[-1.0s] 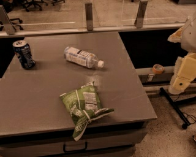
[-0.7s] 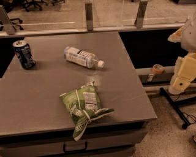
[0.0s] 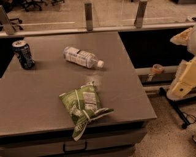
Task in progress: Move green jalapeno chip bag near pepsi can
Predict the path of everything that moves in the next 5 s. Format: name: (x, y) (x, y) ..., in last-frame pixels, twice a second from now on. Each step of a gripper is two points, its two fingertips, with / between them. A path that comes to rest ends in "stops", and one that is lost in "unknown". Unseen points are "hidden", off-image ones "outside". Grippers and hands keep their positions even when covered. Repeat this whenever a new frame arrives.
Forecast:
green jalapeno chip bag: (85, 108) (85, 108) (85, 108) (85, 108) (85, 108) (85, 108) (81, 106) (78, 94) (69, 83) (54, 78) (42, 74)
robot gripper: (171, 40)/(169, 97) (156, 54)/(147, 119) (143, 69)/(131, 135) (133, 78)/(120, 141) (122, 82)/(106, 137) (111, 85)/(92, 132) (95, 96)/(84, 121) (84, 94)/(78, 104) (70, 80)/(66, 87) (57, 74)/(53, 80) (45, 69)/(41, 76)

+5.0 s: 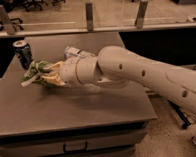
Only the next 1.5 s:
green jalapeno chip bag: (42, 74) (36, 73) (36, 76) (37, 79)
robot gripper: (45, 69)/(41, 76) (40, 67)/(36, 75) (45, 61)/(34, 87) (51, 54)/(34, 99)

